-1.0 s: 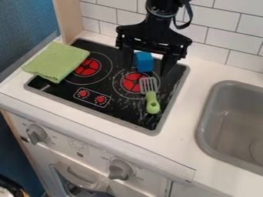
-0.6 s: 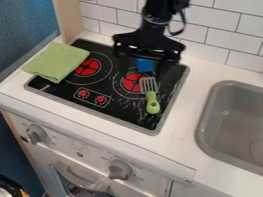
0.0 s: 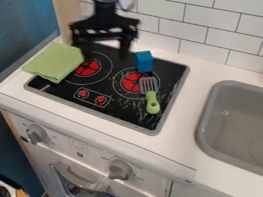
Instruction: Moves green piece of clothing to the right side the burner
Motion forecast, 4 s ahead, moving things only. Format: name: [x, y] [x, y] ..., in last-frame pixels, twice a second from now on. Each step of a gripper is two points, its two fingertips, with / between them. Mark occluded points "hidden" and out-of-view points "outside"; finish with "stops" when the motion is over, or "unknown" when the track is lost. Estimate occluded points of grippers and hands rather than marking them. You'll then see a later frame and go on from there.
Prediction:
green cloth: [56, 61] [56, 61] [56, 61] [56, 61] [62, 62] [89, 71] [123, 83] [139, 101] [142, 107]
grey spatula with green handle: [150, 94] [150, 94] [150, 94] [150, 94] [150, 94] [153, 96] [157, 100] [171, 120] [176, 128]
blue cube: [144, 61] [144, 61] [144, 61] [144, 61] [144, 61] [147, 61] [151, 61] stops
black robot gripper: [88, 61]/[122, 60] [63, 61]/[91, 55] [50, 67]/[73, 59] [45, 72]/[66, 62] [53, 74]/[73, 64] [78, 83]/[102, 74] [110, 95]/[137, 88] [123, 114]/[153, 109] [126, 116]/[158, 113]

